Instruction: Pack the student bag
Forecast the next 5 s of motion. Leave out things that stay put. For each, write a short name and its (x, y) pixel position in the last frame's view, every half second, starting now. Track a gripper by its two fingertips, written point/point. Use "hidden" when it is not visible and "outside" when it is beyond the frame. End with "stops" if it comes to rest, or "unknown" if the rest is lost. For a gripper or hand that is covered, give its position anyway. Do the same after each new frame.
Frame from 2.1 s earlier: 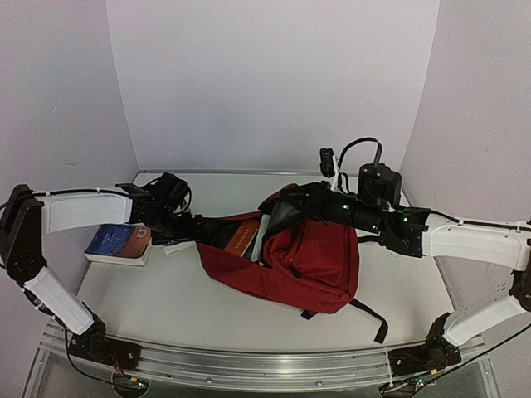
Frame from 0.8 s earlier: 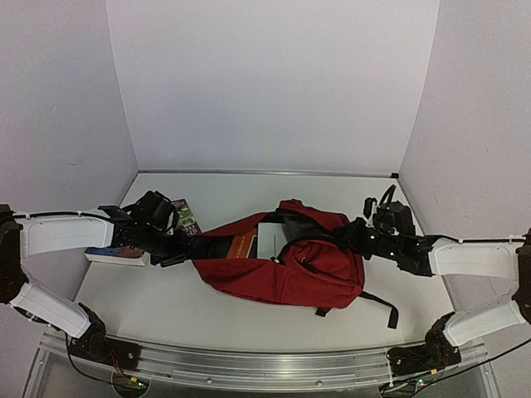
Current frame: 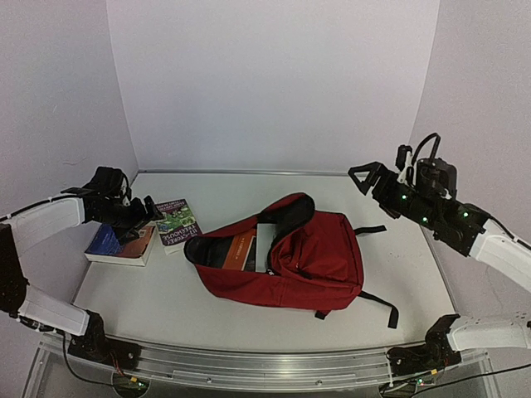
purple Treehouse paperback: (177, 225) (177, 225) (177, 224) (179, 221) (177, 225) (175, 230) (177, 218) (192, 202) (207, 245) (172, 265) (165, 270)
left gripper: (149, 197)/(163, 217) (152, 200)/(166, 219) (160, 209)/(173, 227) (168, 228)/(171, 232) (165, 230)/(167, 234) (161, 232)/(163, 235) (159, 222)/(159, 225) (171, 205)/(171, 208) (180, 177)/(180, 180) (179, 204)/(163, 222) (169, 233)/(147, 253)
right gripper: (348, 172)/(364, 193) (269, 189)/(285, 207) (232, 206)/(244, 220) (240, 215)/(250, 230) (240, 213)/(251, 228) (241, 211)/(251, 226) (232, 206)/(250, 222) (226, 209)/(248, 225) (221, 200)/(245, 224) (215, 225)/(232, 243) (202, 247)/(216, 260)

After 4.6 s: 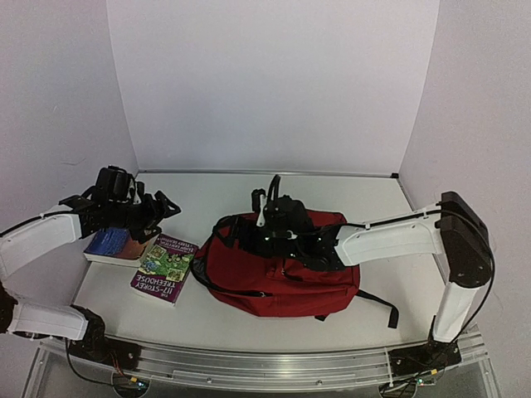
purple Treehouse paperback: (165, 269) (165, 270) (171, 269) (184, 264) (185, 258) (176, 245) (195, 238) (234, 248) (252, 253) (270, 233) (288, 214)
left gripper: (179, 210)/(159, 231) (166, 241)/(142, 262) (164, 261)/(140, 278) (176, 263)/(159, 272) (173, 256)/(167, 261) (162, 241)/(161, 245) (179, 233)/(177, 237) (216, 239)/(214, 243) (232, 243)/(229, 247) (236, 225)/(234, 229) (240, 206)/(238, 212)
right gripper: (214, 230)/(229, 246) (197, 253)/(211, 265) (186, 266)/(200, 275) (183, 264)/(198, 273) (190, 261)/(202, 271) (211, 237)/(225, 251) (242, 208)/(262, 224) (272, 205)/(291, 214) (273, 230)/(281, 233) (291, 215)/(298, 219) (310, 200)/(314, 204)

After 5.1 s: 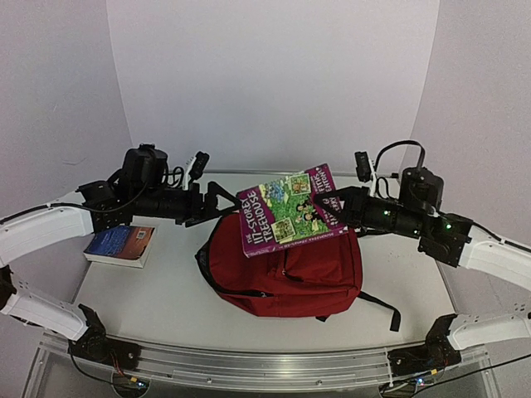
red backpack: (283, 262) (283, 262) (283, 262) (283, 262) (283, 262) (283, 262) (283, 262) (284, 262) (286, 261) (288, 259) (293, 267)
purple Treehouse paperback: (291, 210) (292, 192) (290, 188) (249, 193) (203, 199) (163, 207) (151, 215) (153, 214) (162, 214) (177, 213) (175, 227)
left gripper: (241, 202)/(239, 208) (256, 183)/(254, 190) (261, 183)/(259, 188) (227, 188)/(225, 192) (185, 195)/(183, 198) (149, 204)/(147, 207) (139, 211)/(137, 215) (140, 211)/(138, 214) (146, 210)/(145, 213) (158, 208)/(156, 212) (157, 223)/(155, 226)
right gripper: (314, 197)/(318, 201) (319, 183)/(323, 188) (319, 181)/(323, 185) (316, 180)/(332, 200) (286, 196)/(306, 223) (223, 236)/(237, 260) (195, 262)/(207, 285) (203, 270)/(219, 288) (219, 263)/(232, 279) (240, 242)/(246, 261) (229, 265)/(235, 285)

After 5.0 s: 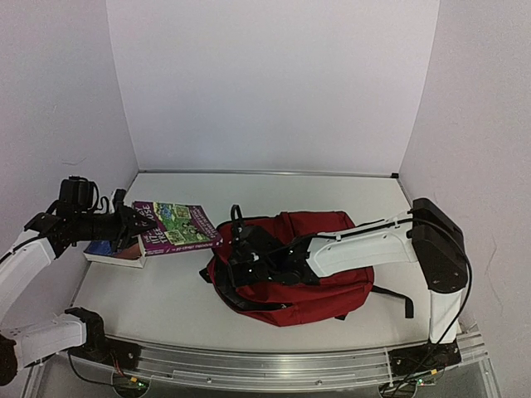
red backpack: (293, 267) (293, 267) (290, 262) (290, 261) (290, 260) (290, 260) (290, 260) (301, 260) (314, 263) stops
purple Treehouse paperback: (175, 228) (173, 229) (178, 227) (222, 234) (260, 240) (270, 243) (279, 247) (297, 246) (313, 250) hidden hidden
orange and black book: hidden hidden (251, 256) (251, 256) (251, 256) (251, 256) (251, 256) (262, 257) (276, 257) (279, 255) (280, 253)
left gripper: (157, 224)/(155, 227) (155, 226)/(154, 229) (160, 223)/(158, 226) (204, 229)/(202, 233) (242, 235)/(240, 239) (245, 238)/(243, 244) (249, 242)/(246, 249) (267, 239)/(265, 246) (286, 239)/(284, 245) (270, 225)/(273, 236) (248, 210)/(257, 226)
right gripper: (228, 265)/(235, 284) (231, 265)/(237, 283) (269, 227)/(270, 240) (271, 222)/(273, 235) (273, 218)/(275, 230) (275, 217)/(276, 229) (276, 216)/(278, 229) (280, 219)/(281, 231) (290, 215)/(291, 227) (297, 216)/(298, 228) (303, 218)/(304, 230)

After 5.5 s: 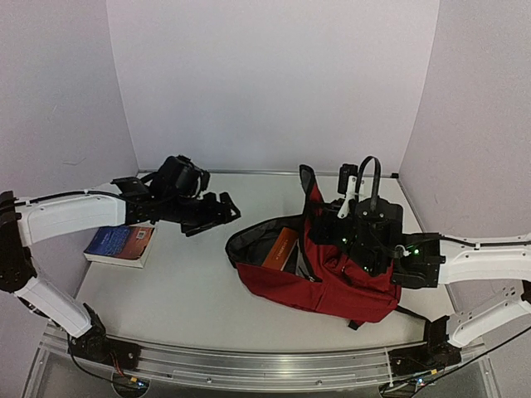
left gripper: (226, 193)/(240, 215) (166, 246)/(123, 251) (153, 260)/(122, 262) (149, 261)/(133, 263) (150, 258)/(139, 260) (155, 250)/(132, 250) (150, 248)/(123, 243) (151, 250)/(123, 244) (145, 248)/(125, 243) (139, 243)/(131, 241) (132, 233)/(128, 232)
right gripper: (309, 221)/(311, 232) (309, 226)/(311, 238) (309, 227)/(311, 239) (309, 227)/(311, 239) (308, 228)/(309, 240) (305, 229)/(307, 241) (307, 228)/(309, 240) (309, 227)/(310, 239) (309, 227)/(310, 239) (307, 228)/(308, 239) (288, 216)/(296, 240)

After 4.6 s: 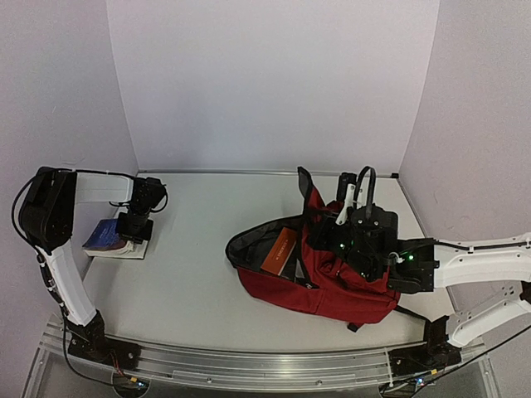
thick blue and orange paperback: (118, 239) (123, 233) (187, 226) (224, 245) (239, 251) (247, 253) (250, 252) (257, 237) (266, 212) (270, 199) (270, 195)
left gripper: (139, 242)/(133, 240) (130, 230)/(127, 230) (179, 215)/(177, 219) (222, 229)/(220, 233) (239, 234)/(237, 238) (256, 235)/(251, 241) (251, 232)/(235, 241) (244, 221)/(227, 234) (236, 206)/(225, 222) (236, 199)/(230, 210) (238, 197)/(235, 204)
right gripper: (306, 228)/(308, 240) (283, 212)/(293, 240) (242, 198)/(258, 224) (221, 209)/(239, 229) (229, 208)/(245, 226) (241, 212)/(256, 229) (258, 222)/(272, 239) (278, 212)/(291, 226) (302, 189)/(312, 199) (314, 177)/(322, 186) (317, 174)/(324, 183)

